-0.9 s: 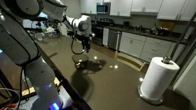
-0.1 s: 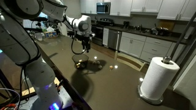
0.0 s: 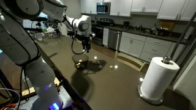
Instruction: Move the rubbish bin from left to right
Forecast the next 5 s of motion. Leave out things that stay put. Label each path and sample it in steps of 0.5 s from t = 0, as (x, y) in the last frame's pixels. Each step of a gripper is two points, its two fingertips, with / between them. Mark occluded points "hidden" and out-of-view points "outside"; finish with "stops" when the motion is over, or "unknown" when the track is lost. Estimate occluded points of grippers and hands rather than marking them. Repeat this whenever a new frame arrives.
black mesh rubbish bin: (81, 62) (81, 62) (81, 62) (81, 62) (81, 62) (81, 62) (81, 62) (84, 59) (89, 56) (94, 54) (102, 53)
gripper: (88, 52)/(84, 50) (92, 53)/(88, 50) (99, 54)/(94, 51) (97, 57)/(92, 53) (91, 60)/(86, 57) (89, 65)/(84, 61) (88, 66)/(85, 64) (87, 65)/(86, 64) (89, 60)/(89, 60) (98, 54)/(97, 54) (105, 53)/(105, 53)

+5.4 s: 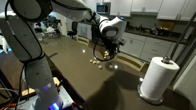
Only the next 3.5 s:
black mesh rubbish bin: (108, 53) (113, 58) (117, 64) (118, 67) (119, 68) stops
gripper: (110, 56)/(110, 56) (114, 62)/(114, 62) (115, 67)/(115, 67) (116, 70)/(116, 70) (117, 72)/(117, 71) (117, 73)/(118, 69) (118, 69)/(119, 63) (114, 63)/(113, 57)

